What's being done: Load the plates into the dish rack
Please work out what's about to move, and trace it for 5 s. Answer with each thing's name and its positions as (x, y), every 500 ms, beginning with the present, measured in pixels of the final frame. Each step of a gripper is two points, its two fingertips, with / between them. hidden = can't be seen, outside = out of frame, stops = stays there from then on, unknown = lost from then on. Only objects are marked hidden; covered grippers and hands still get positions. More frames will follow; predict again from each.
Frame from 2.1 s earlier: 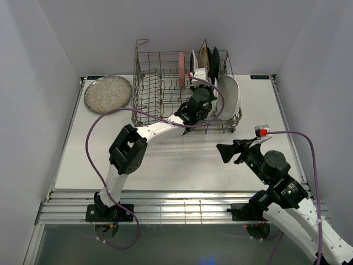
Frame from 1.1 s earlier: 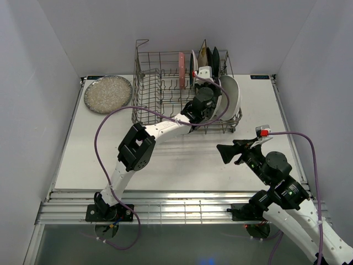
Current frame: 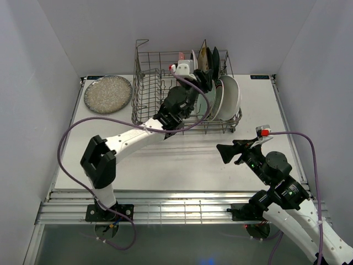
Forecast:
robot's left gripper: (199, 70)/(212, 70) (170, 76)/(189, 81) (143, 79)/(167, 85) (121, 88)/(147, 92) (111, 102)/(137, 107) (94, 114)/(120, 115) (89, 106)/(110, 110) (89, 108)/(107, 116) (93, 114)/(107, 125) (99, 109)/(109, 122) (99, 106)/(108, 120)

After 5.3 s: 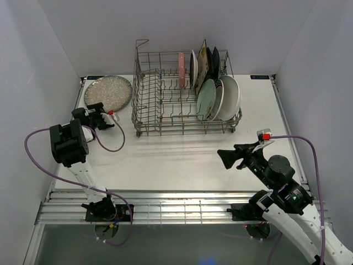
large speckled plate: (108, 94) (108, 94) (109, 91) (109, 90) (106, 93) (100, 93) (98, 94) (98, 96) (96, 91) (100, 98) (102, 101)
robot's left gripper: (100, 104)/(108, 117) (104, 98)/(111, 111) (108, 96)/(113, 108) (113, 106)/(113, 106) (112, 109)/(112, 109) (107, 106)/(107, 106) (104, 101)/(104, 101) (102, 93)/(102, 93) (98, 81)/(98, 81) (100, 85)/(100, 85) (102, 90)/(102, 90)
robot's right gripper: (218, 150)/(233, 145) (218, 151)/(233, 146) (218, 151)/(233, 146) (218, 151)/(233, 146) (218, 151)/(233, 146) (218, 151)/(233, 146) (217, 151)/(232, 146) (216, 152)/(230, 146) (214, 152)/(228, 146) (197, 150)/(209, 143) (167, 150)/(179, 139)

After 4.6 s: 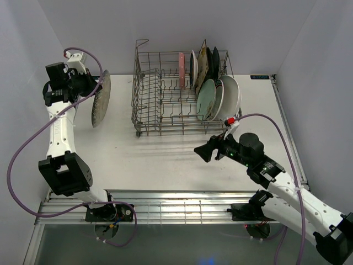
large speckled plate: (101, 99) (102, 102) (102, 103) (101, 104) (99, 104) (98, 104) (97, 103) (96, 104) (96, 104) (98, 104) (99, 105)
robot's left gripper: (100, 86)/(100, 86) (101, 89)/(101, 89) (98, 88)/(98, 88) (95, 88)/(95, 88) (93, 88)/(93, 88) (90, 89)/(90, 89) (89, 90)/(89, 90) (89, 91)/(89, 91) (90, 92)/(90, 92) (91, 93)/(91, 93) (93, 93)/(93, 93)
robot's right gripper: (195, 149)/(206, 142) (162, 149)/(174, 138) (127, 149)/(142, 137) (111, 138)/(126, 124) (102, 131)/(116, 117) (103, 127)/(116, 115) (98, 124)/(111, 113) (101, 123)/(111, 115) (102, 122)/(110, 117) (106, 123)/(111, 121) (109, 123)/(113, 121)

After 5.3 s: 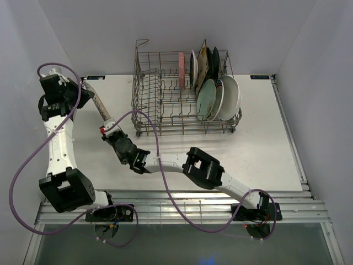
large speckled plate: (100, 106) (102, 97) (104, 82) (109, 71) (118, 64) (149, 70) (176, 76) (193, 81) (195, 81) (196, 86) (196, 90)
robot's left gripper: (92, 93)/(92, 93) (94, 83)/(94, 83) (93, 66)/(93, 66) (96, 56)/(96, 56) (102, 49)/(102, 49) (133, 50)/(133, 50) (172, 55)/(172, 55) (189, 57)/(189, 57) (194, 57)/(194, 57) (198, 60)/(198, 60) (198, 65)/(198, 65)
robot's right gripper: (109, 123)/(112, 121) (110, 115)/(114, 114) (110, 104)/(114, 102) (116, 96)/(120, 95) (122, 92)/(126, 91) (143, 95)/(147, 93) (173, 100)/(177, 99) (190, 102)/(194, 101) (191, 100)/(196, 99) (195, 101)/(200, 101) (196, 104)/(201, 103)

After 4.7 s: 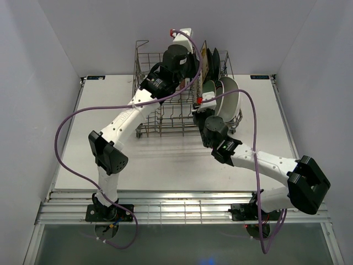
robot's left gripper: (198, 63)/(198, 63) (197, 69)/(197, 69) (196, 72)/(196, 72) (189, 69)/(196, 69) (182, 66)/(198, 68) (177, 64)/(195, 67) (167, 69)/(186, 73) (154, 73)/(175, 79) (136, 83)/(158, 91) (123, 89)/(145, 96) (89, 88)/(116, 92)
robot's right gripper: (196, 103)/(200, 102) (196, 107)/(200, 106) (196, 108)/(200, 108) (200, 106)/(204, 106) (206, 106)/(208, 106) (206, 106)/(210, 106) (205, 103)/(215, 104) (204, 101)/(224, 103) (218, 103)/(238, 104) (225, 116)/(245, 116) (239, 127)/(257, 128)

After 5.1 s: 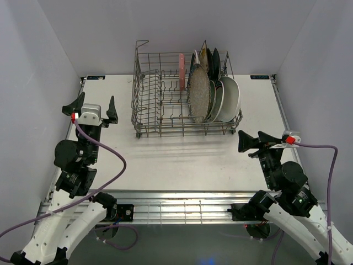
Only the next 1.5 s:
robot's left gripper: (85, 91)/(112, 95) (85, 108)/(111, 112) (89, 120)/(114, 125) (91, 124)/(115, 129)
robot's right gripper: (240, 130)/(258, 131) (237, 141)/(253, 142) (235, 143)/(250, 145) (235, 143)/(250, 145)

